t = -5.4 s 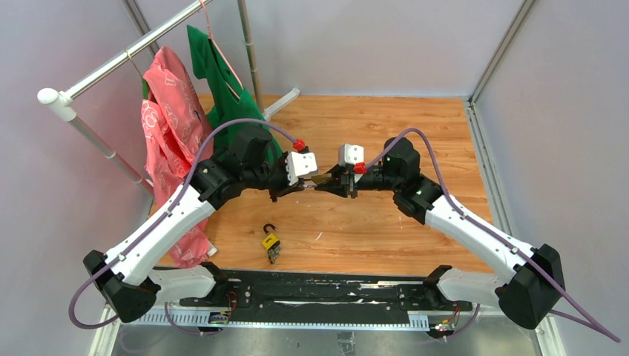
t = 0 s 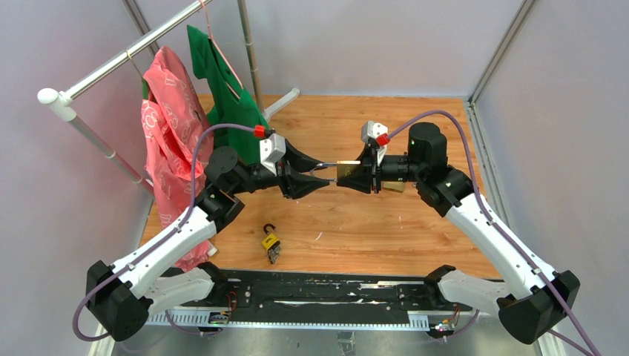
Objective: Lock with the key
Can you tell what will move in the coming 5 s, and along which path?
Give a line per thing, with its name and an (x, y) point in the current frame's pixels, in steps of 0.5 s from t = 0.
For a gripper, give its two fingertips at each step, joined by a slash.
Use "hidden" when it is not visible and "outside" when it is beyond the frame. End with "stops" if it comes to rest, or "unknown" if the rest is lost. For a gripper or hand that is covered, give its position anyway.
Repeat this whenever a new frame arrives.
brass padlock: (340, 172) (339, 174) (338, 177) (338, 179) (337, 182) (336, 184) (335, 186) (335, 189) (334, 191) stops
robot's left gripper: (326, 166)/(329, 181) (311, 156)/(316, 180) (318, 171)/(321, 187) (321, 172)/(323, 179) (324, 178)/(324, 179) stops

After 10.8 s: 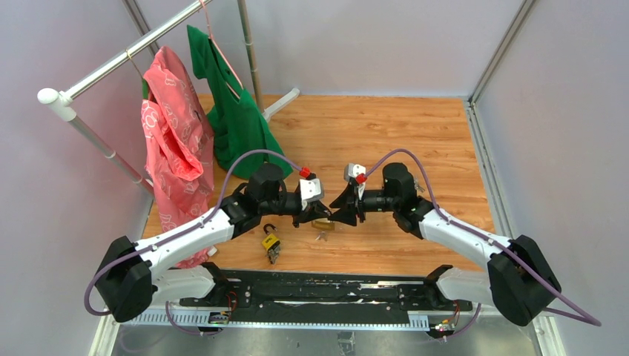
brass padlock: (323, 223) (322, 221) (321, 219) (320, 217) (319, 215) (318, 213) (317, 211) (316, 209) (315, 207) stops
robot's left gripper: (328, 212)/(329, 215) (329, 208)/(330, 211) (325, 191)/(327, 209) (324, 206)/(324, 224) (323, 212)/(324, 213) (325, 192)/(325, 193) (326, 166)/(327, 167) (323, 176)/(323, 177) (314, 169)/(319, 190) (290, 195)/(298, 219) (286, 205)/(292, 230)
robot's right gripper: (328, 216)/(329, 206) (328, 212)/(328, 212) (337, 214)/(337, 214) (327, 212)/(327, 211) (328, 213)/(328, 213) (336, 199)/(342, 177) (333, 194)/(337, 171) (329, 193)/(330, 176) (330, 192)/(331, 187) (325, 218)/(324, 213) (318, 227)/(317, 222)

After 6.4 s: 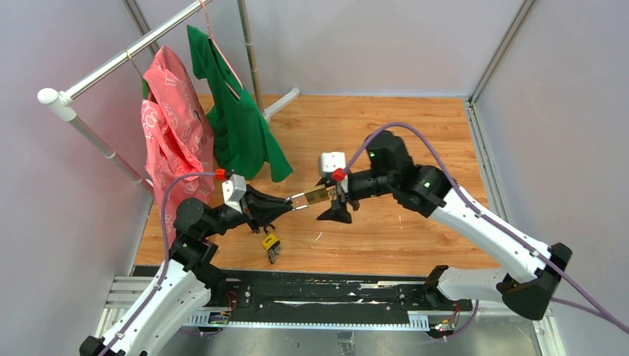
brass padlock: (311, 198) (313, 197) (316, 196) (316, 194) (316, 193) (318, 194) (320, 195) (321, 196) (322, 198) (323, 195) (326, 181)
robot's left gripper: (291, 202)/(292, 203) (298, 197)/(298, 199) (299, 199)/(299, 200) (299, 198)/(299, 199) (299, 197)/(299, 198) (298, 193)/(300, 199) (298, 188)/(301, 205) (301, 190)/(304, 204) (305, 194)/(307, 205) (310, 204)/(310, 205) (314, 193)/(314, 195)
robot's right gripper: (316, 217)/(314, 190) (324, 203)/(321, 178) (312, 205)/(309, 184) (311, 202)/(310, 188) (310, 199)/(310, 192) (311, 198)/(310, 194) (320, 201)/(320, 196) (321, 205)/(322, 200) (321, 204)/(321, 200) (321, 202)/(321, 198) (322, 186)/(322, 180)

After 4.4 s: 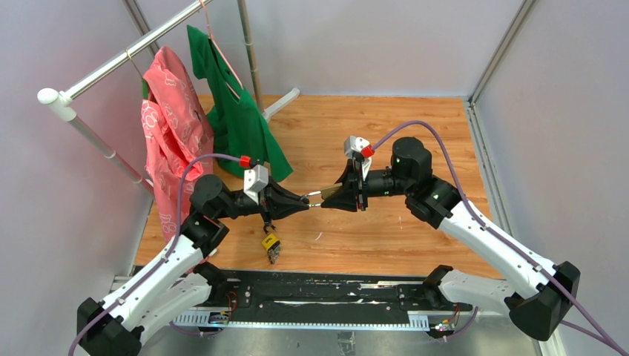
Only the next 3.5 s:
brass padlock: (322, 198) (326, 184) (328, 179) (330, 176) (331, 174) (330, 173) (335, 166) (343, 158)
robot's left gripper: (309, 202)/(309, 204) (313, 193)/(313, 194) (316, 191)/(316, 193) (317, 190)/(317, 192) (317, 184)/(317, 186) (316, 185)/(316, 186) (319, 175)/(319, 177) (334, 158)/(335, 159)
robot's right gripper: (321, 203)/(321, 198) (321, 187)/(321, 182) (322, 183)/(322, 178) (321, 182)/(321, 176) (320, 176)/(320, 170) (318, 175)/(317, 169) (318, 169)/(318, 162) (331, 157)/(332, 150)

